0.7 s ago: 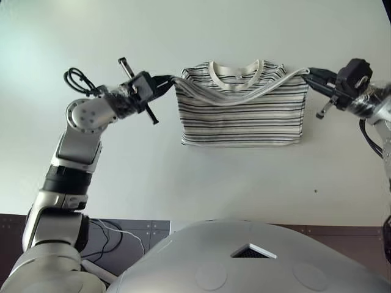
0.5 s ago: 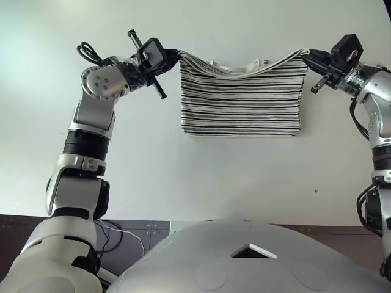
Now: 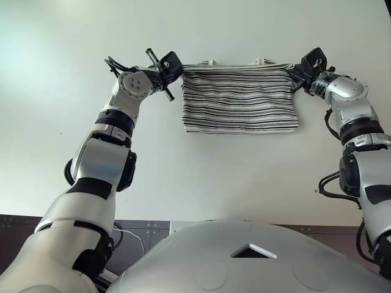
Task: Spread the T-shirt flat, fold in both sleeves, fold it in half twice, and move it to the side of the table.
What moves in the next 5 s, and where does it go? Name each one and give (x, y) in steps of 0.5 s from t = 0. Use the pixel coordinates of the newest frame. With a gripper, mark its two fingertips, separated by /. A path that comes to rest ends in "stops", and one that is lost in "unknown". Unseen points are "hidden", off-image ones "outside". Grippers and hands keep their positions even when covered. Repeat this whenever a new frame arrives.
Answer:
striped T-shirt: (239, 98) (236, 108) (233, 118) (231, 123) (230, 121) (228, 122) (226, 126) (225, 127) stops
left gripper: (185, 68)/(185, 71) (187, 84)/(187, 86) (189, 99)/(189, 102) (195, 119)/(195, 122) (205, 145)/(204, 150) (200, 160)/(199, 168) (186, 167)/(183, 179) (194, 167)/(189, 180) (195, 172)/(192, 178) (192, 174)/(189, 178) (190, 175)/(188, 178)
right gripper: (288, 68)/(287, 71) (280, 97)/(280, 102) (273, 127)/(274, 133) (272, 143)/(273, 151) (281, 141)/(282, 149) (288, 144)/(287, 154) (294, 151)/(290, 166) (294, 147)/(289, 162) (286, 148)/(282, 164) (277, 163)/(277, 176) (265, 165)/(267, 172)

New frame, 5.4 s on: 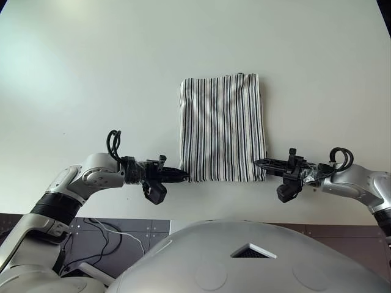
striped T-shirt: (222, 129) (230, 134) (236, 136) (238, 128) (240, 120) (290, 122) (340, 124) (370, 125) stops
left gripper: (189, 175)/(187, 178) (193, 156)/(192, 159) (197, 131)/(196, 135) (198, 86)/(200, 91) (199, 41)/(204, 47) (186, 49)/(192, 54) (173, 57)/(181, 61) (165, 66)/(175, 68) (164, 76)/(178, 78) (167, 70)/(179, 71) (169, 60)/(180, 61)
right gripper: (254, 162)/(257, 165) (267, 154)/(268, 158) (275, 143)/(274, 148) (261, 123)/(259, 129) (246, 104)/(244, 110) (268, 94)/(263, 99) (289, 85)/(282, 87) (300, 78)/(291, 79) (295, 74)/(287, 76) (292, 68)/(286, 69) (290, 61)/(286, 62)

